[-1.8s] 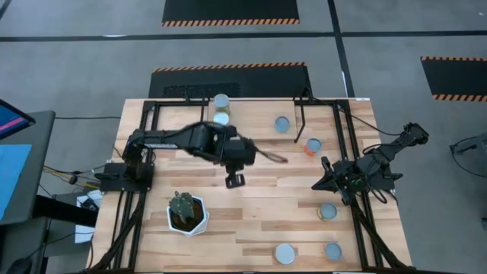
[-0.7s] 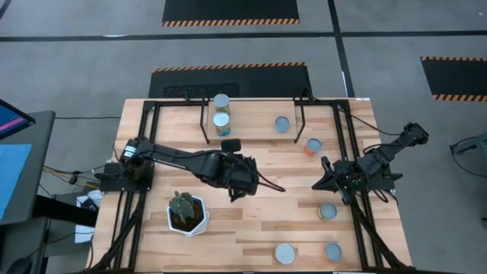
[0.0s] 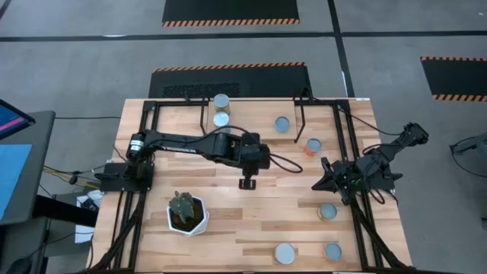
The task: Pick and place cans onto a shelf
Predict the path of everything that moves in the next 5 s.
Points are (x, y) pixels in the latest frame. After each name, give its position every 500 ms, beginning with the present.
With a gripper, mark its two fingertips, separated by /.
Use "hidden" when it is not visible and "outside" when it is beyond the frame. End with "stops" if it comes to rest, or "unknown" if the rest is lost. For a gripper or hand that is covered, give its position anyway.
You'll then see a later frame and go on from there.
large can with orange-yellow label: (284, 253) (284, 253) (284, 253) (284, 253) (284, 253) (284, 253) (284, 253) (284, 253) (284, 253) (279, 242) (274, 229)
robot's left gripper: (260, 161)/(259, 165) (260, 166)/(259, 169) (263, 178)/(263, 182) (266, 182)/(265, 185) (257, 177)/(256, 181) (246, 175)/(245, 178) (230, 167)/(229, 170) (233, 167)/(232, 170) (232, 164)/(231, 168) (225, 157)/(224, 161) (218, 156)/(218, 160)
robot's right gripper: (313, 190)/(312, 189) (312, 190)/(311, 189) (312, 190)/(311, 189) (314, 190)/(313, 189) (307, 208)/(306, 207) (298, 248)/(298, 247) (296, 264)/(295, 263) (292, 268)/(291, 267) (289, 272)/(289, 271) (283, 255)/(282, 254) (278, 242)/(278, 241)

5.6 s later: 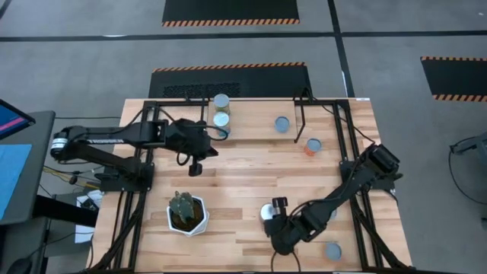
large can with orange-yellow label: (269, 214) (260, 185) (259, 182) (258, 179) (257, 176) (254, 173) (248, 153) (245, 135) (245, 129) (245, 127) (245, 124)
robot's right gripper: (270, 225)/(269, 224) (257, 196)/(256, 195) (275, 208)/(275, 207) (264, 196)/(263, 188) (259, 187)/(258, 180) (255, 181)/(255, 181) (246, 159)/(246, 159) (244, 135)/(244, 135) (242, 131)/(242, 131) (243, 129)/(243, 127) (242, 126)/(242, 122)

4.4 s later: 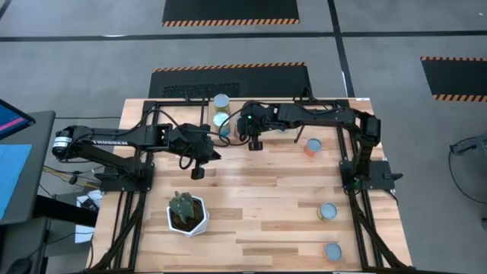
large can with orange-yellow label: (245, 127) (245, 124) (244, 122) (242, 121) (241, 118) (239, 115) (239, 114) (239, 111) stops
robot's right gripper: (243, 129)/(243, 128) (243, 127)/(243, 124) (244, 130)/(244, 125) (247, 137)/(246, 134) (244, 126)/(244, 124) (242, 124)/(242, 123) (236, 121)/(236, 120) (239, 115)/(239, 114) (241, 112)/(241, 111) (243, 114)/(243, 113) (291, 151)/(291, 150)

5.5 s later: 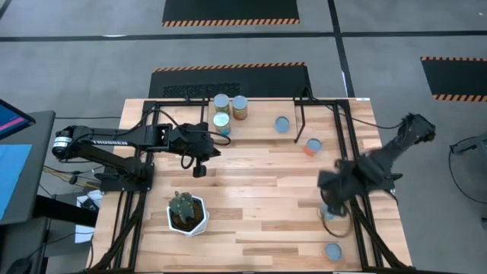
small can with yellow label: (326, 212) (326, 212) (312, 203) (288, 188) (270, 175) (268, 174) (268, 174) (268, 174) (268, 174) (268, 174) (260, 171)
short silver-topped can: (332, 251) (332, 251) (332, 251) (332, 251) (332, 251) (332, 251) (308, 232) (269, 201) (263, 196) (256, 190) (256, 190)
robot's right gripper: (330, 193)/(330, 192) (345, 216)/(345, 216) (319, 200)/(320, 199) (298, 194)/(299, 194) (322, 227)/(322, 226) (346, 260)/(346, 260) (336, 259)/(336, 259) (313, 241)/(313, 241) (281, 214)/(281, 213) (265, 199)/(265, 199) (258, 205)/(258, 205)

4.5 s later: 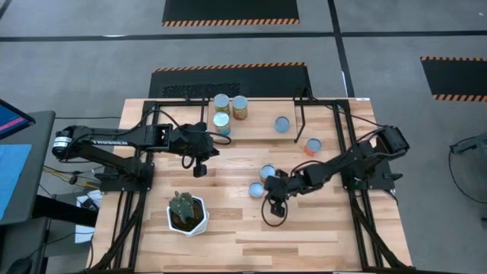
small can with yellow label: (268, 174) (260, 171) (257, 170) (257, 169) (257, 169) (257, 169) hidden hidden hidden hidden hidden
robot's right gripper: (265, 199)/(265, 199) (258, 205)/(258, 205) (250, 185)/(250, 184) (254, 183)/(254, 175) (260, 173)/(259, 164) (259, 173)/(258, 165) (260, 180)/(259, 173) (259, 174)/(259, 172) (258, 163)/(258, 163) (257, 132)/(257, 132) (255, 116)/(255, 116)

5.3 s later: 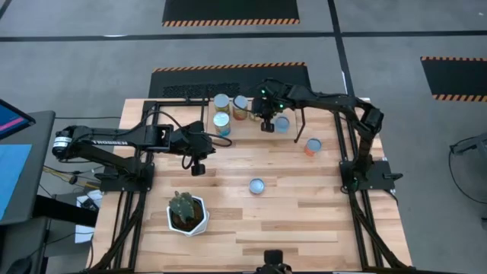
small can with red-orange label: (312, 147) (312, 147) (312, 147) (312, 147) (312, 147) hidden hidden hidden hidden (263, 133) hidden
robot's right gripper: (256, 117)/(256, 116) (258, 116)/(258, 114) (257, 116)/(258, 113) (273, 127)/(273, 122) (305, 145)/(307, 141) (309, 149)/(311, 145) (310, 153)/(312, 149) (309, 154)/(310, 154) (284, 157)/(284, 157) (261, 133)/(261, 133) (258, 132)/(258, 129)

